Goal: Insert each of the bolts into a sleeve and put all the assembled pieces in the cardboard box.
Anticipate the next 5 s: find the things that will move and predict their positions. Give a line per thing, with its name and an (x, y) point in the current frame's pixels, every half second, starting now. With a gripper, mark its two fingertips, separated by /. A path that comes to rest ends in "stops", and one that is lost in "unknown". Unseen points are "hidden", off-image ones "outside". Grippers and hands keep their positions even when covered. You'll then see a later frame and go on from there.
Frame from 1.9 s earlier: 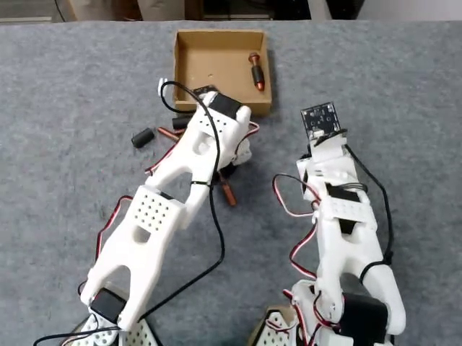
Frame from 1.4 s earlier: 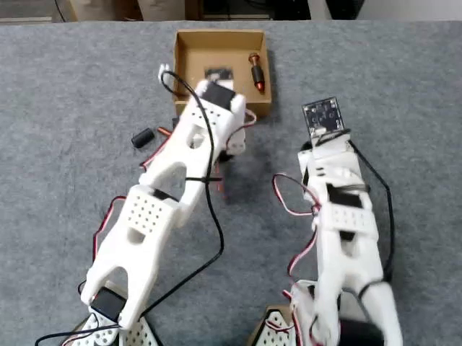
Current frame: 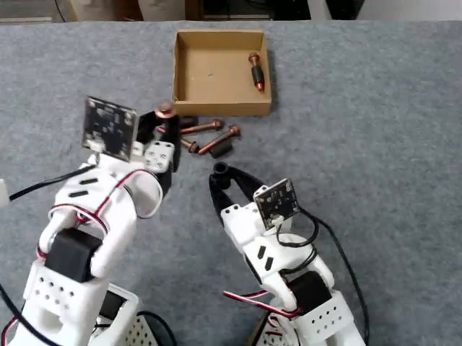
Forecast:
copper bolt: (167, 116) (202, 114) (215, 118) (218, 120) (221, 123) (223, 127) (223, 139) (223, 151) (240, 153) (264, 133) (259, 106)
black sleeve: (222, 174) (221, 163) (222, 158) hidden hidden hidden hidden hidden (239, 161) (263, 142) (259, 114)
left gripper: (159, 113)/(173, 117) (192, 109)/(207, 116) (206, 112)/(221, 119) (209, 114)/(224, 121) (212, 117)/(227, 124) (212, 119)/(229, 127) (202, 121)/(225, 134) (192, 123)/(221, 140) (162, 127)/(186, 140) (128, 136)/(139, 140) (123, 143)/(134, 147)
right gripper: (213, 177)/(230, 170) (213, 167)/(231, 158) (214, 165)/(232, 155) (215, 165)/(233, 155) (215, 165)/(233, 155) (215, 165)/(233, 156) (214, 166)/(233, 157) (214, 167)/(232, 158) (230, 161)/(249, 155) (254, 139)/(273, 137) (249, 113)/(268, 110)

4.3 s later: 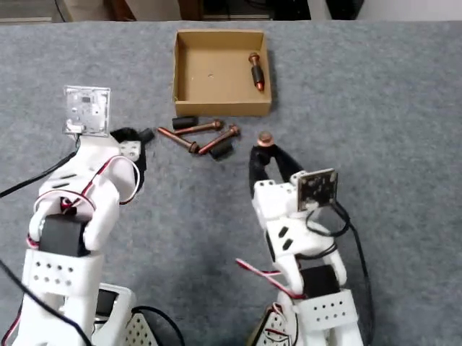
copper bolt: (265, 145) (263, 115) (253, 93) (255, 67) (250, 59) (246, 60) (244, 68) (242, 76) hidden hidden (248, 80)
black sleeve: (264, 154) (262, 124) (253, 99) (256, 68) (250, 55) (245, 55) (243, 62) (240, 69) hidden hidden hidden
left gripper: (126, 130)/(138, 134) (130, 143)/(141, 148) (113, 143)/(124, 147) (107, 149)/(118, 153) (111, 153)/(122, 157) (113, 156)/(124, 159) (114, 158)/(125, 161) (115, 160)/(125, 163) (115, 161)/(125, 163) (114, 170)/(131, 165) (107, 166)/(125, 160)
right gripper: (256, 151)/(274, 149) (253, 120)/(271, 119) (244, 101)/(262, 97) (248, 71)/(265, 68) (244, 60)/(260, 57) (240, 60)/(256, 57) (238, 67)/(254, 64) (236, 75)/(251, 71) (234, 76)/(252, 72) (234, 58)/(255, 56) (238, 66)/(259, 61)

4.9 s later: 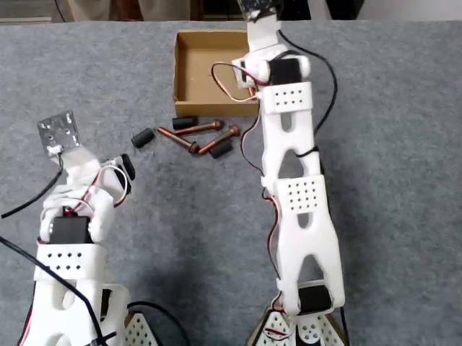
black sleeve: (221, 149) (221, 149) (221, 149) (221, 149) (221, 149) (221, 149) (223, 149) (234, 149) (250, 148) (278, 147) (323, 145)
left gripper: (107, 161)/(126, 155) (105, 185)/(125, 181) (110, 181)/(132, 179) (117, 187)/(139, 185) (118, 194)/(140, 191) (118, 196)/(141, 193) (118, 196)/(141, 193) (116, 186)/(139, 182) (113, 170)/(135, 164) (127, 154)/(149, 148) (191, 138)/(213, 142)
right gripper: (239, 63)/(260, 59) (234, 75)/(256, 70) (226, 100)/(249, 94) (220, 140)/(240, 132) (217, 151)/(235, 140) (216, 155)/(232, 143) (219, 156)/(231, 143) (231, 156)/(240, 143) (247, 155)/(255, 142) (275, 153)/(282, 140) (326, 143)/(335, 132)

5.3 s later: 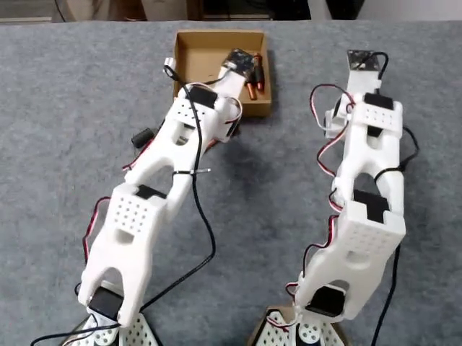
copper bolt: (219, 138) hidden hidden hidden hidden (169, 119) (159, 115) (170, 101) (205, 108) (239, 120) (224, 98)
black sleeve: hidden hidden hidden hidden hidden hidden hidden (248, 155) (243, 155) (238, 156) (237, 155)
left gripper: (212, 131)/(232, 138) (214, 133)/(230, 144) (220, 135)/(230, 144) (212, 123)/(222, 132) (195, 112)/(205, 120) (168, 109)/(180, 116) (154, 116)/(167, 122) (161, 99)/(174, 101) (197, 105)/(209, 109) (232, 115)/(244, 123) (216, 97)/(229, 101)
right gripper: (336, 134)/(346, 125) (334, 136)/(345, 128) (334, 136)/(345, 128) (329, 131)/(341, 124) (318, 127)/(332, 122) (297, 138)/(314, 134) (264, 181)/(282, 175) (238, 157)/(257, 152) (233, 158)/(252, 152) (227, 160)/(246, 153) (227, 160)/(245, 153)

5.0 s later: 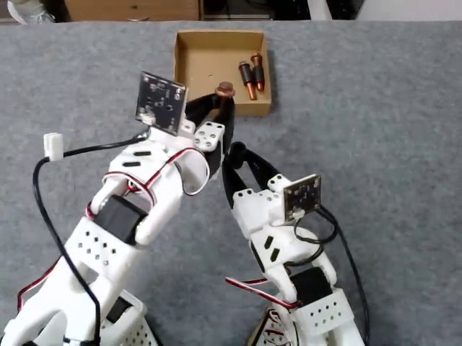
copper bolt: (224, 98) (226, 99) (240, 105) (237, 109) (234, 114) (240, 111) (243, 112) (239, 122) (234, 135) (235, 144) (234, 147)
left gripper: (216, 97)/(229, 101) (217, 96)/(230, 102) (230, 103)/(244, 109) (227, 108)/(241, 113) (224, 113)/(237, 118) (230, 110)/(243, 115) (234, 111)/(246, 115) (230, 121)/(242, 126) (225, 131)/(242, 138) (226, 134)/(260, 146) (222, 137)/(265, 154)

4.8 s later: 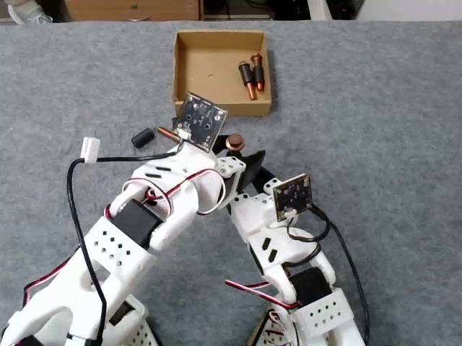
copper bolt: (235, 148) (234, 147) hidden hidden hidden (246, 82) (247, 65) (246, 62) (235, 68) hidden hidden
black sleeve: (234, 156) (233, 156) hidden hidden hidden (247, 88) (247, 69) (251, 62) hidden hidden hidden
left gripper: (224, 136)/(265, 151) (218, 139)/(264, 158) (211, 131)/(256, 148) (178, 139)/(215, 148) (134, 156)/(161, 158) (113, 175)/(129, 175) (116, 186)/(126, 189) (114, 187)/(125, 188) (114, 186)/(124, 186) (113, 186)/(124, 184) (113, 187)/(128, 182)
right gripper: (226, 165)/(243, 159) (225, 165)/(243, 159) (225, 166)/(243, 160) (229, 147)/(247, 142) (235, 117)/(254, 114) (237, 91)/(255, 87) (238, 72)/(255, 68) (239, 64)/(255, 61) (231, 63)/(247, 61) (224, 61)/(244, 61) (224, 61)/(244, 61)

